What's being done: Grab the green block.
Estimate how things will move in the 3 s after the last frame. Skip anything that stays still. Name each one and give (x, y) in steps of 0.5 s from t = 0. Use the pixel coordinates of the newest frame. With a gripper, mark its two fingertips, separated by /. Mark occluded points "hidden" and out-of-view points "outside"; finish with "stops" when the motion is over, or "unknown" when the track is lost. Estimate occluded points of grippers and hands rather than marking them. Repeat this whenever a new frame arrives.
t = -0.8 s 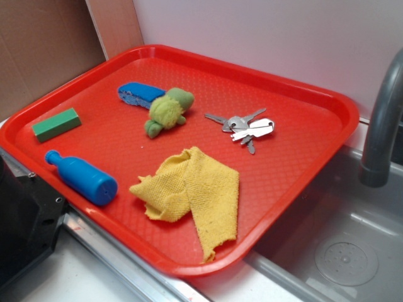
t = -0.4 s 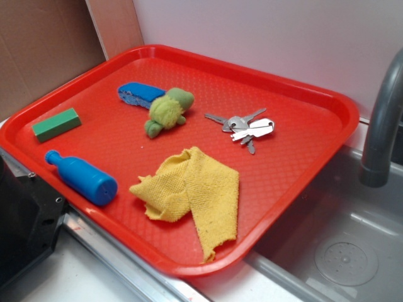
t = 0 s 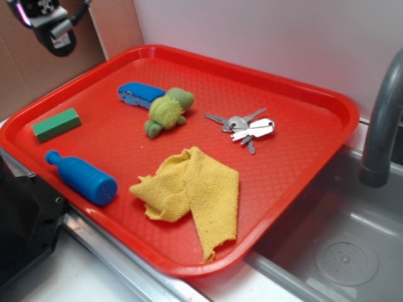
green block: (57, 125) (57, 125) (57, 125) (57, 125) (57, 124) (59, 112) (66, 79)
robot's right gripper: (44, 26)/(69, 46) (54, 74)/(71, 93) (63, 97)/(81, 119) (55, 117)/(73, 138) (52, 118)/(69, 135) (61, 117)/(75, 131) (87, 46)/(106, 59)

